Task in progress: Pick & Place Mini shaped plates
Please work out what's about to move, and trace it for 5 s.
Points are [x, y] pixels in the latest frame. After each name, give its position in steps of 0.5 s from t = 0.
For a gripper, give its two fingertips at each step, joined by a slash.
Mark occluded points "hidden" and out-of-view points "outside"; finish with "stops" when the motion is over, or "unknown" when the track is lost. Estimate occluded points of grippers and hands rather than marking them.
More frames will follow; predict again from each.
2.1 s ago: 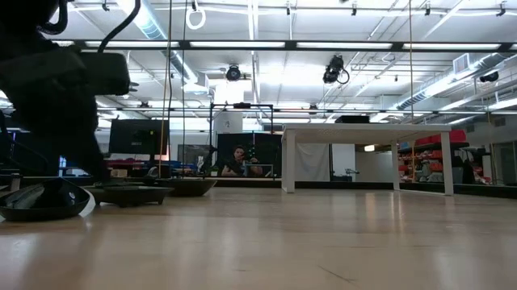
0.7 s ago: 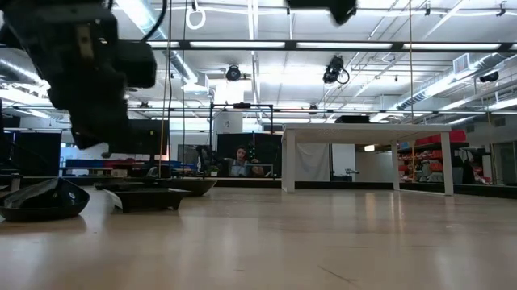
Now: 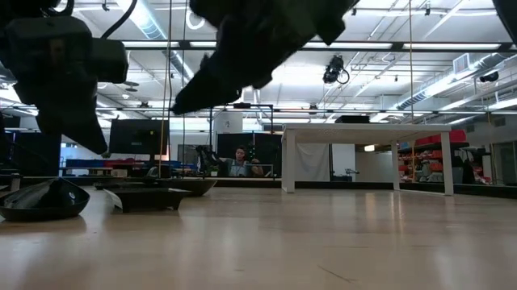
black square mini plate: [147, 199] [147, 199] [146, 199] [140, 198] [137, 185] [203, 153] [295, 113] [338, 96] [343, 104] [350, 110] [352, 115]
black leaf-shaped mini plate: [44, 201] [44, 201] [44, 201] [42, 201] [32, 201] stops
robot's left gripper: [102, 151]/[102, 150] [100, 148]/[100, 147] [98, 115]/[98, 114] [98, 106]/[98, 105] [88, 119]/[88, 117] [110, 68]/[109, 66] [130, 69]/[130, 68] [143, 74]/[143, 73] [139, 75]/[139, 74] stops
robot's right gripper: [184, 101]/[178, 112] [183, 133]/[196, 146] [165, 167]/[185, 181] [164, 187]/[180, 197] [166, 179]/[167, 180] [240, 111]/[240, 112] [335, 76]/[335, 76] [355, 99]/[355, 99] [359, 102]/[359, 102] [366, 108]/[366, 109] [363, 105]/[367, 109]

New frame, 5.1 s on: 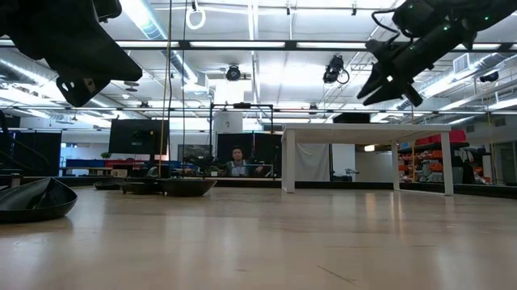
robot's left gripper: [139, 75]/[139, 74] [144, 77]/[144, 76] [144, 77]/[144, 76] [145, 77]/[144, 76] [145, 77]/[144, 76] [145, 77]/[144, 76] [105, 66]/[105, 66] outside [5, 207]/[19, 192] [48, 189]/[52, 183] [81, 182]/[81, 181]
robot's right gripper: [357, 98]/[363, 104] [361, 101]/[366, 104] [374, 123]/[375, 123] [368, 125]/[368, 125] [366, 119]/[367, 119] [348, 42]/[348, 42] [333, 7]/[333, 7] [331, 21]/[331, 22] [326, 26]/[326, 26] stops

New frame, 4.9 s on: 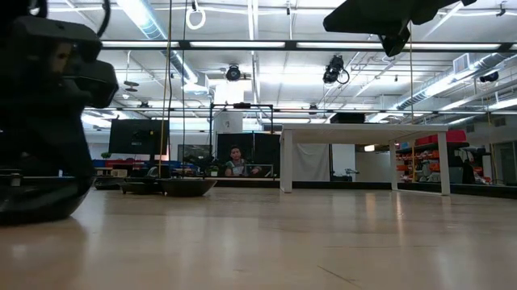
black leaf-shaped mini plate: [34, 201] [27, 204] [27, 204] [79, 180] [205, 122] [280, 92] [290, 101] [301, 110] [306, 118] [308, 123] [308, 123]
robot's left gripper: [87, 178]/[88, 177] [43, 164]/[46, 149] [45, 197]/[54, 180] [88, 181]/[89, 180] [232, 123]/[232, 122] [295, 53]/[295, 53] [309, 98]/[310, 97] [303, 104]/[304, 104] [303, 112]/[305, 111] [304, 109]/[307, 107] [321, 111]/[321, 111]
robot's right gripper: [326, 26]/[326, 26] [326, 26]/[326, 27] [326, 26]/[326, 27] [326, 26]/[326, 27] [351, 38]/[351, 38] [373, 57]/[373, 58] [379, 52]/[379, 52] [376, 65]/[376, 65] [375, 61]/[375, 62] stops

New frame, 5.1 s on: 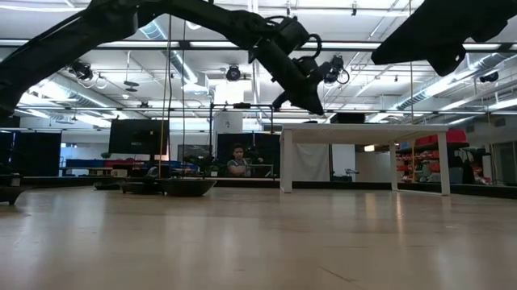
robot's left gripper: [323, 114]/[323, 113] [320, 119]/[321, 118] [282, 111]/[282, 111] [295, 119]/[295, 119] [297, 123]/[297, 123] [298, 113]/[298, 113] [301, 123]/[301, 123] [265, 94]/[265, 94] [244, 40]/[244, 40] [166, 124]/[166, 124] [152, 163]/[158, 160]
robot's right gripper: [374, 60]/[374, 60] [373, 59]/[373, 60] [373, 59]/[373, 59] [372, 57]/[372, 58] [372, 57]/[372, 58] [372, 56]/[372, 57] [372, 56]/[372, 57] [373, 59]/[373, 59] [441, 89]/[441, 89] [430, 67]/[430, 68] [350, 47]/[350, 48]

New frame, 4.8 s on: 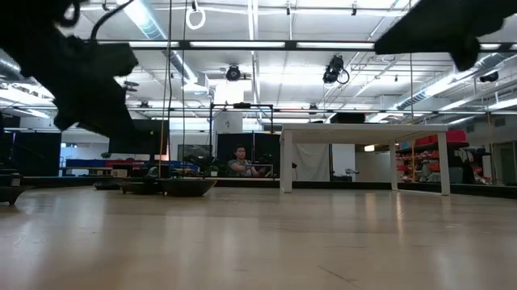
black round mini dish: [187, 188] [189, 188] [199, 188] [207, 183] [220, 177] [226, 189] [226, 189] [224, 184] [227, 175] [262, 154] [317, 124]
robot's left gripper: [143, 148]/[144, 148] [165, 181]/[177, 175] [181, 183]/[187, 178] [201, 165]/[201, 164] [227, 125]/[227, 124] [206, 153]/[206, 153] [182, 173]/[182, 173] [186, 170]/[186, 169] [184, 168]/[184, 168] [179, 158]/[179, 158] [181, 142]/[181, 142]
robot's right gripper: [374, 49]/[375, 50] [340, 55]/[340, 57] [340, 55]/[341, 57] [340, 56]/[341, 57] [332, 64]/[333, 65] [265, 139]/[275, 152] [251, 168]/[263, 175] [245, 192]/[251, 195] [244, 186]/[244, 187] [303, 89]/[303, 89] [391, 63]/[391, 63]

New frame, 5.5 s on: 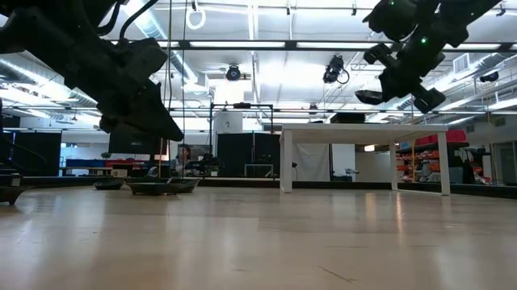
black round mini dish: [372, 95] [370, 108] [369, 117] hidden hidden hidden hidden hidden hidden hidden hidden
black footed mini plate: [153, 188] [153, 188] [153, 188] [153, 188] [153, 188] [153, 188] [153, 188] [173, 189] [197, 191] [219, 192] [242, 193]
robot's left gripper: [182, 138]/[182, 138] [183, 137]/[183, 137] [183, 137]/[183, 137] [183, 137]/[183, 137] [183, 137]/[183, 137] [182, 110]/[182, 110] [112, 161]/[112, 162] [159, 180]/[159, 180] [168, 166]/[168, 165] [185, 192]/[185, 192] [234, 177]/[235, 177]
robot's right gripper: [385, 99]/[385, 99] [384, 108]/[385, 109] [383, 112]/[385, 114] [367, 99]/[376, 107] [338, 32]/[342, 40] [330, 12]/[331, 13] [306, 68]/[306, 69] [294, 41]/[294, 43] [294, 41]/[294, 43] [292, 44]/[292, 46] [292, 60]/[293, 62]

